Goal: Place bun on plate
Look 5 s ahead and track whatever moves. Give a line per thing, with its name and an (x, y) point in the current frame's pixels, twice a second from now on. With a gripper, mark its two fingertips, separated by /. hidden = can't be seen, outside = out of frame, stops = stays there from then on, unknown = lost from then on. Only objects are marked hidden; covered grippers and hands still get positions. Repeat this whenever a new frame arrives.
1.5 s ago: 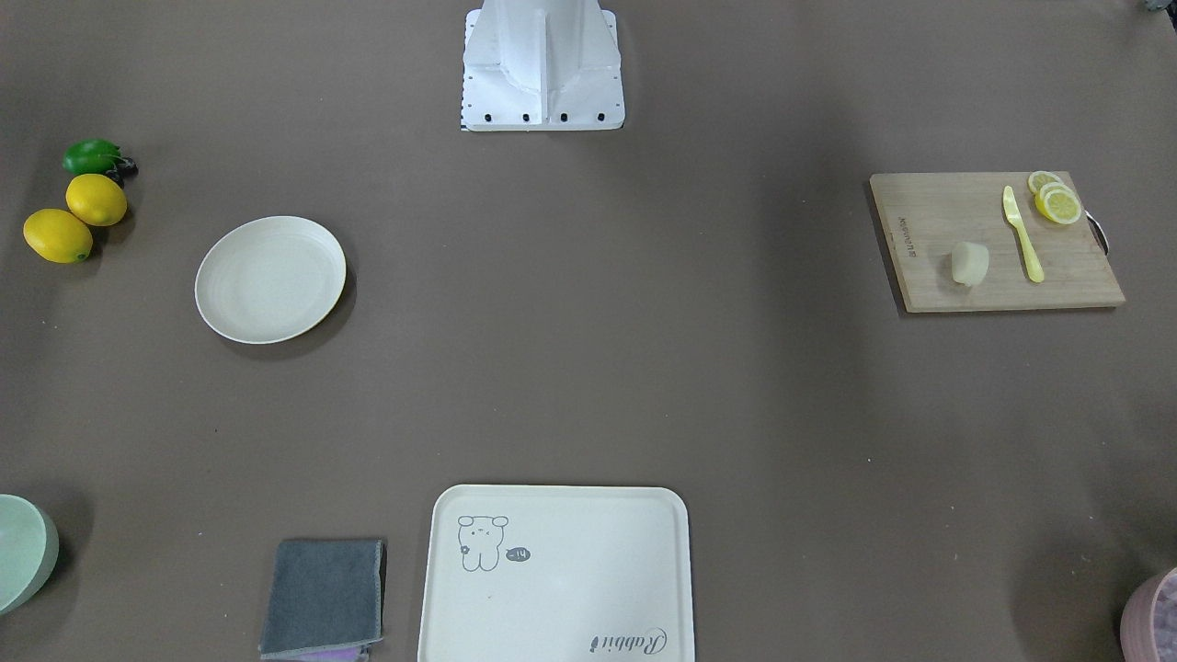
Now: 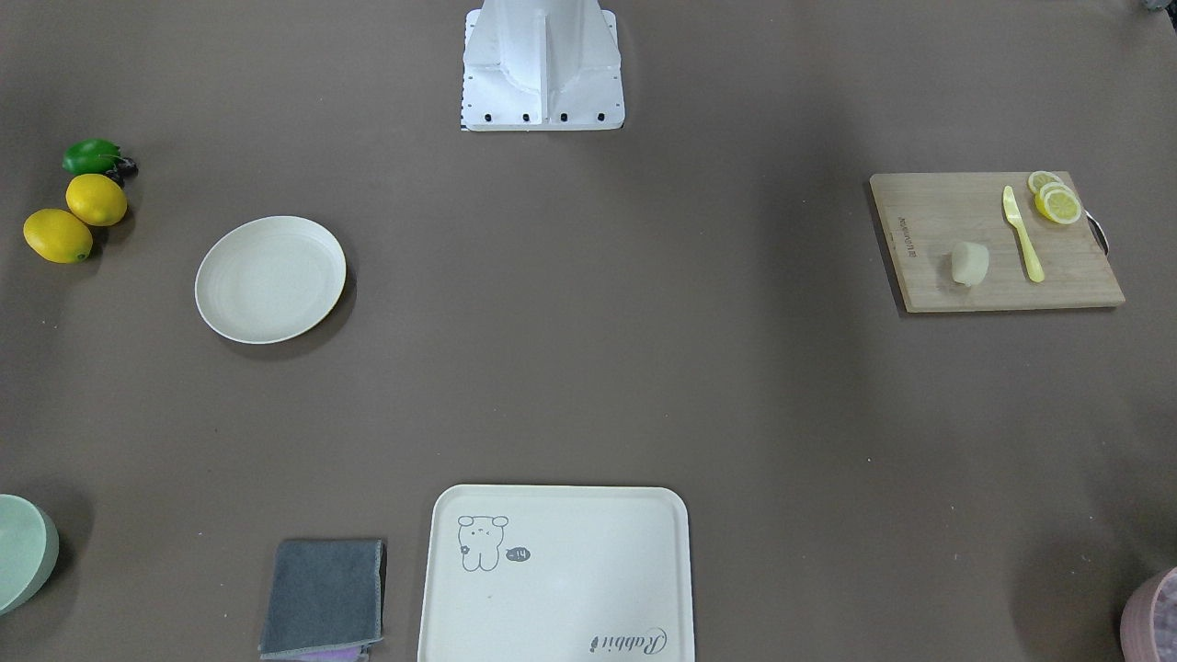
round white plate: (270, 279) (270, 279) (270, 279) (270, 279) (270, 279) (270, 279) (272, 280) (279, 282) (285, 285) (375, 277) (465, 270)
robot's left gripper: outside outside outside outside/(1131, 231) (1159, 257)/(1091, 242) (1157, 258)/(1090, 243) (1157, 260)/(1090, 245) (1156, 261)/(1089, 245) (1156, 263)/(1089, 247) (1156, 263)/(1089, 248) (1139, 267)/(1073, 252)
robot's right gripper: outside outside outside (121, 291)/(50, 303) (228, 283)/(165, 289) (248, 276)/(188, 281) (237, 286)/(195, 288) (223, 289)/(210, 290) (217, 288)/(213, 288) (291, 280)/(288, 280) (418, 266)/(415, 267)

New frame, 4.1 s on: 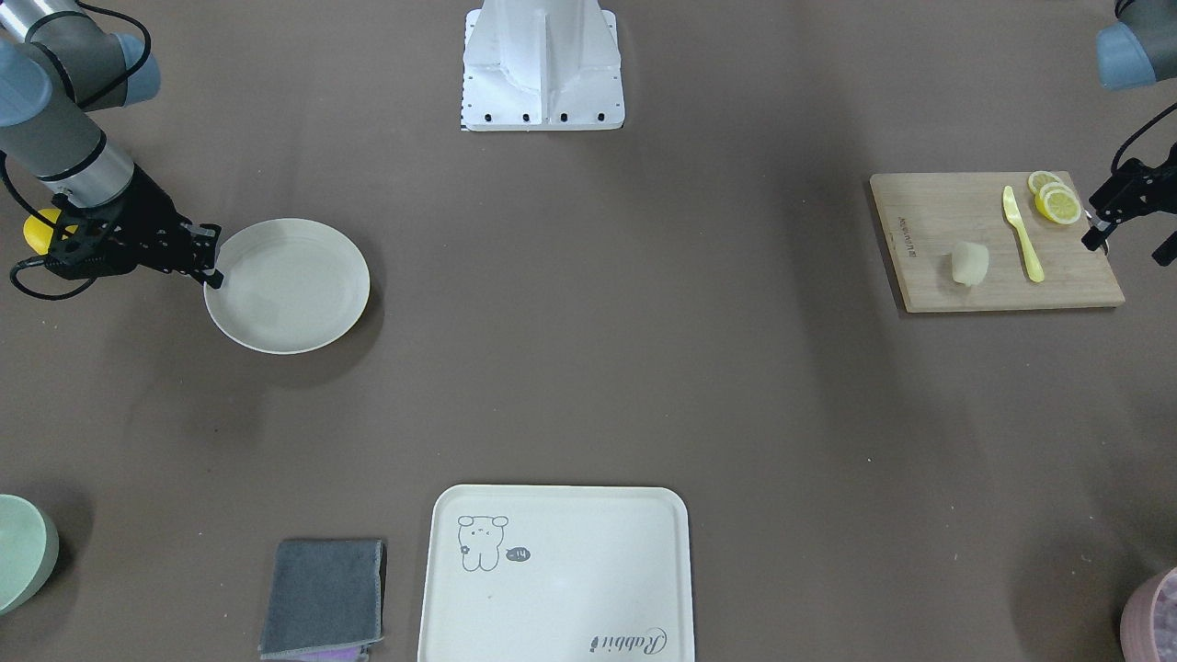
round white plate: (287, 285) (402, 274) (478, 270) (529, 269) (557, 276) (554, 290) (554, 300) stops
robot's left gripper: (1156, 263)/(1089, 248) (1156, 263)/(1089, 248) (1121, 271)/(1056, 255) (1033, 286)/(971, 271) (1018, 285)/(956, 270) (1018, 284)/(956, 269) (1019, 283)/(958, 268) (1026, 269)/(966, 254) (1022, 261)/(960, 245) (1006, 262)/(949, 246) (994, 264)/(949, 251)
robot's right gripper: (221, 285)/(217, 285) (326, 277)/(323, 278) (441, 261)/(438, 262) (485, 260)/(482, 260) (495, 275)/(492, 275) (484, 300)/(481, 300) (518, 296)/(482, 297) (512, 301)/(451, 302) (453, 321)/(391, 318) (425, 332)/(361, 328) (421, 332)/(358, 328)

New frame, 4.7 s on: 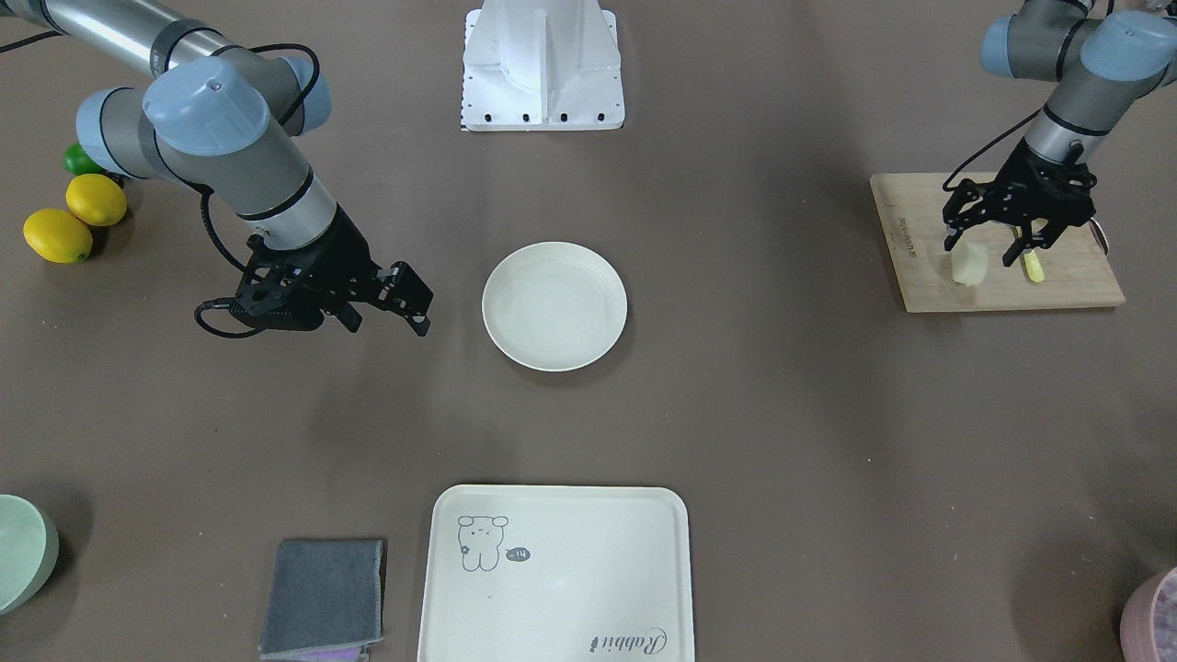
small pale bun: (969, 263) (967, 260) (965, 257) (964, 254) (893, 264) (821, 274) (747, 279) (672, 279) (597, 278) (562, 282) (565, 287)
robot's left gripper: (1001, 263)/(948, 248) (992, 264)/(951, 252) (985, 262)/(961, 255) (974, 252)/(956, 246) (950, 265)/(931, 258) (879, 280)/(856, 275) (715, 263)/(692, 260) (621, 256)/(601, 253) (577, 266)/(557, 263) (573, 279)/(552, 276) (581, 285)/(555, 282)
robot's right gripper: (423, 332)/(359, 329) (420, 332)/(358, 328) (423, 330)/(360, 327) (421, 330)/(357, 327) (383, 328)/(320, 324) (229, 328)/(162, 326) (42, 306)/outside outside outside stops

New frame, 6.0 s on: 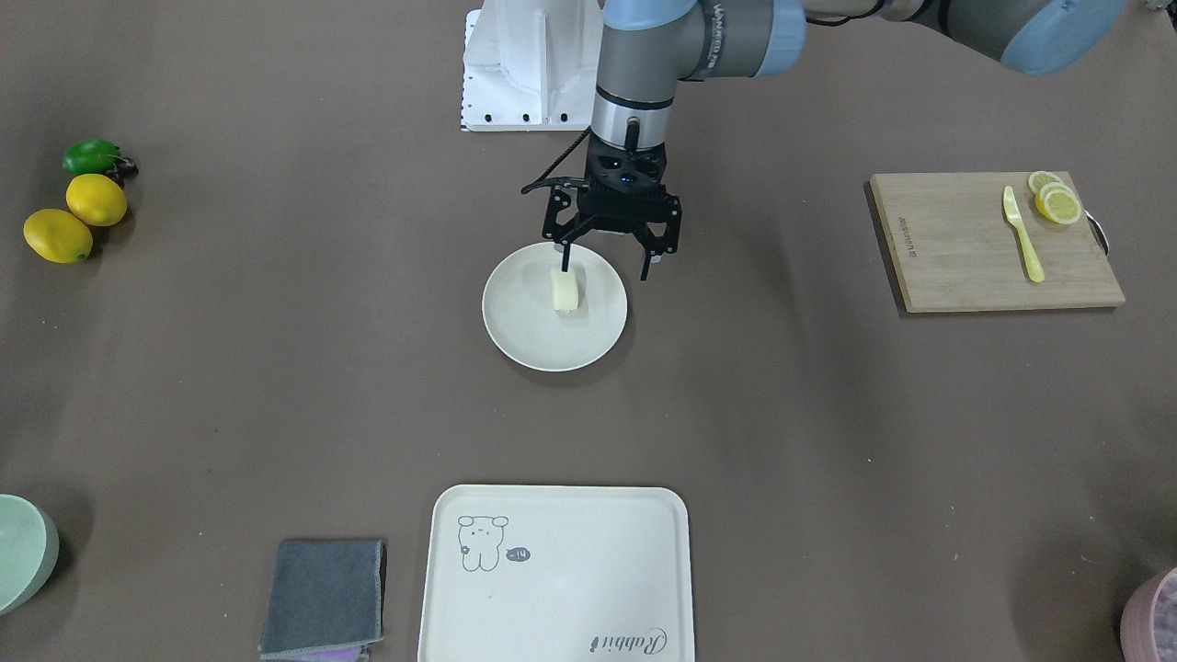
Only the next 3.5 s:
robot's left gripper: (638, 274)/(568, 265) (807, 343)/(730, 335) (983, 379)/(902, 383) outside/(1103, 339) outside outside outside outside

